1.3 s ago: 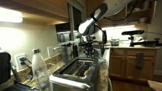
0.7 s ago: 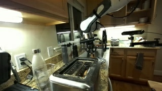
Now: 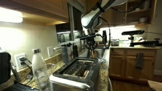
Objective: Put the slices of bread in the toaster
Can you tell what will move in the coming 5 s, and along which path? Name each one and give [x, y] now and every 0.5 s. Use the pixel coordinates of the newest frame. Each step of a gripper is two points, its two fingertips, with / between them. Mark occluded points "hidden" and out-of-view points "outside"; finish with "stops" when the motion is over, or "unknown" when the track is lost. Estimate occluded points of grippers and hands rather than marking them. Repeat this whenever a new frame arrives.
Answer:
slice of bread: [94, 54] [95, 53] [96, 52] [96, 51] [96, 50] [96, 48] [95, 47] [92, 46] [89, 47] [86, 49] [84, 51]
gripper: [94, 53]/[93, 53] [95, 52]/[94, 52] [96, 51]/[94, 51] [96, 49]/[95, 50] [97, 48]/[95, 48] [96, 46]/[95, 47] [96, 44]/[94, 44] [93, 44]/[91, 44] [89, 46]/[87, 46] [87, 47]/[85, 47] [85, 50]/[82, 50]

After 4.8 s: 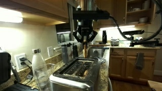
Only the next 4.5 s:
slice of bread: [85, 50] [81, 52] [75, 53] [74, 55] [75, 56] [76, 59] [76, 60] [76, 60] stops
gripper: [86, 48]/[83, 48] [81, 51]/[79, 51] [76, 51]/[73, 51] [74, 54]/[72, 54] [75, 55]/[72, 56] [76, 59]/[74, 59] [77, 60]/[74, 60] [76, 60]/[74, 60] stops

